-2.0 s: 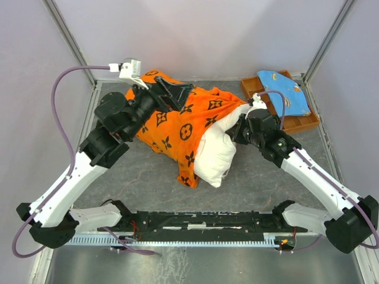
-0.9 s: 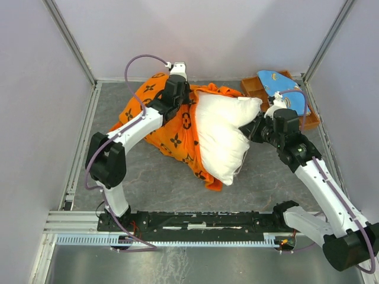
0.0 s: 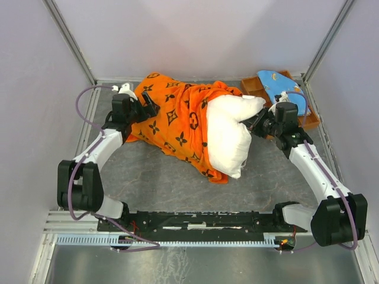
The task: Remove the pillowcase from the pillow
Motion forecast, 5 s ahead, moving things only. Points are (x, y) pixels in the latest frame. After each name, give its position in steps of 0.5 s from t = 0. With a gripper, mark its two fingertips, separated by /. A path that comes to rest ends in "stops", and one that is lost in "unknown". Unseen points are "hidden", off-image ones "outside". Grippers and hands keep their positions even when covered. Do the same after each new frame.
white pillow: (197, 122) (198, 120) (212, 113) (215, 114) (216, 114) (216, 114) (216, 114) (212, 113) (207, 112) (202, 113) (198, 115)
orange patterned pillowcase: (174, 120) (174, 119) (182, 116) (183, 117) (185, 117) (186, 117) (186, 117) (182, 117) (177, 117) (172, 116) (169, 117)
robot's left gripper: (143, 113)/(159, 107) (147, 107)/(147, 107) (132, 112)/(134, 111) (128, 117)/(140, 109) (159, 97)/(173, 96) (159, 102)/(173, 100) (154, 104)/(169, 102) (146, 107)/(150, 106) (122, 108)/(141, 98) (130, 102)/(130, 102) (130, 102)/(147, 98)
robot's right gripper: (240, 124)/(240, 124) (247, 121)/(247, 121) (263, 104)/(263, 104) (263, 105)/(263, 105) (263, 105)/(263, 105) (263, 104)/(263, 104) (261, 104)/(261, 104) (258, 104)/(258, 104) (251, 102)/(251, 102) (247, 105)/(247, 105) (243, 106)/(243, 106)

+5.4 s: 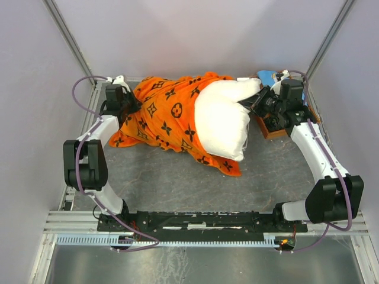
white pillow: (195, 115) (199, 112) (202, 110) (201, 111) (197, 112) (198, 111) (205, 110) (213, 108) (216, 107) (215, 108) (214, 103)
orange patterned pillowcase: (167, 117) (164, 118) (167, 121) (169, 123) (163, 125) (163, 123) (171, 117) (180, 115) stops
robot's left gripper: (139, 104)/(139, 104) (123, 116)/(123, 116) (125, 108)/(141, 104) (175, 85)/(191, 90) (180, 90)/(180, 90) (140, 95)/(145, 94) (101, 78)/(117, 70) (119, 119)/(122, 116) (128, 141)/(143, 132) (141, 144)/(156, 138) (140, 140)/(140, 140)
robot's right gripper: (239, 104)/(239, 104) (243, 99)/(243, 99) (243, 95)/(243, 95) (239, 95)/(239, 95) (238, 98)/(238, 98) (234, 100)/(234, 100) (257, 91)/(257, 91) (262, 88)/(262, 88) (261, 90)/(261, 90) (259, 91)/(259, 91) (260, 88)/(260, 88)

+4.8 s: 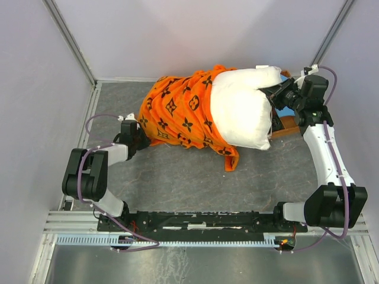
white pillow: (214, 109) (217, 96) (221, 95) (219, 106) (215, 107) (211, 105) (205, 107) (204, 111) (206, 112) (207, 112) (203, 114)
orange patterned pillowcase: (182, 113) (180, 111) (181, 111) (183, 120) (178, 120) (166, 122) (162, 125) (160, 127) (159, 129) (158, 130) (154, 134)
robot's left gripper: (150, 141)/(150, 141) (116, 138)/(116, 138) (97, 133)/(110, 120) (146, 120)/(159, 114) (147, 116)/(147, 116) (128, 134)/(131, 131) (131, 97)/(148, 91) (163, 93)/(163, 93) (132, 105)/(132, 105) (128, 100)/(144, 93) (171, 84)/(186, 83)
robot's right gripper: (258, 92)/(258, 92) (278, 56)/(278, 56) (268, 78)/(268, 78) (263, 82)/(263, 82) (261, 84)/(261, 84) (256, 75)/(256, 75) (241, 82)/(241, 82) (241, 89)/(241, 89) (246, 90)/(246, 90) (250, 88)/(250, 88) (241, 89)/(241, 89)

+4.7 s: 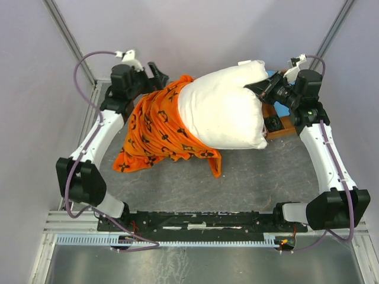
white pillow: (206, 112) (201, 115) (198, 118) (205, 117) (211, 109) stops
orange patterned pillowcase: (158, 130) (151, 137) (147, 144) (153, 141) (162, 130) (161, 130) (161, 131) (157, 134) (156, 137) (155, 136) (157, 133)
robot's left gripper: (149, 80)/(166, 77) (174, 91)/(177, 90) (135, 106)/(141, 103) (157, 97)/(177, 97) (188, 156)/(206, 163) (205, 151)/(222, 154) (207, 147)/(223, 146) (202, 153)/(202, 153) (159, 174)/(172, 169) (206, 146)/(226, 159) (230, 133)/(244, 149)
robot's right gripper: (246, 88)/(246, 88) (241, 93)/(241, 93) (240, 95)/(240, 95) (248, 93)/(248, 93) (253, 85)/(253, 85) (252, 84)/(252, 84) (251, 85)/(251, 85) (251, 84)/(251, 84) (250, 79)/(250, 79) (250, 81)/(250, 81) (251, 82)/(251, 82)

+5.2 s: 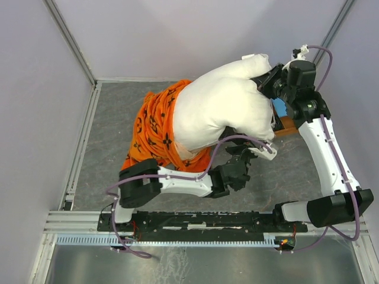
white pillow: (211, 107) (206, 97) (192, 74) (153, 82) (152, 85) (151, 85) (144, 86) (132, 86) (128, 90) (122, 93) (123, 96)
orange patterned pillowcase: (158, 132) (162, 115) (170, 113) (142, 151) (145, 153) (143, 158) (140, 161) (137, 163) (133, 165) (128, 166) (126, 167)
robot's left gripper: (230, 122)/(245, 134) (209, 100)/(213, 103) (161, 75)/(162, 76) (137, 55)/(139, 55) (141, 61)/(142, 61) (137, 60)/(138, 60) (135, 60)/(137, 60) (111, 73)/(112, 72) (115, 75)/(116, 74) (103, 81)/(105, 80) (97, 87)/(98, 86)
robot's right gripper: (252, 81)/(252, 81) (252, 78)/(252, 78) (243, 82)/(258, 85) (198, 122)/(214, 121) (163, 117)/(178, 113) (167, 138)/(169, 138) (162, 157)/(175, 153) (191, 101)/(204, 103) (161, 109)/(170, 109) (164, 126)/(165, 126) (167, 131)/(173, 132)

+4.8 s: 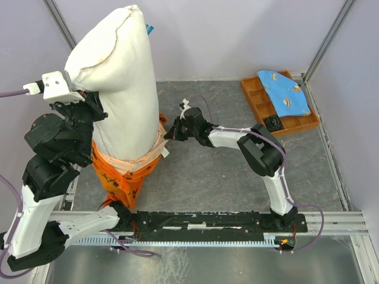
white pillow: (120, 95) (128, 97) (132, 102) (128, 110) (134, 108) (164, 86) (183, 75) (181, 73) (180, 74) (177, 76) (171, 79)
orange patterned pillowcase: (126, 167) (127, 168) (127, 171) (122, 178) (130, 175) (158, 158) (169, 152) (169, 151) (168, 152) (170, 152) (176, 149)
robot's left gripper: (93, 86)/(94, 86) (107, 90)/(108, 90) (112, 94)/(114, 94) (92, 107)/(94, 107) (103, 104)/(105, 105) (145, 66)/(146, 66) (178, 44)/(179, 44) (174, 45)/(176, 45) (168, 49)/(170, 49) (167, 53)/(168, 53) (156, 47)/(157, 47)
robot's right gripper: (166, 137)/(166, 137) (168, 93)/(176, 93) (147, 119)/(156, 117) (149, 159)/(158, 156) (172, 135)/(182, 135) (197, 87)/(202, 94) (203, 104)/(211, 98) (166, 145)/(167, 143) (146, 118)/(147, 117) (149, 140)/(149, 140) (170, 184)/(170, 184)

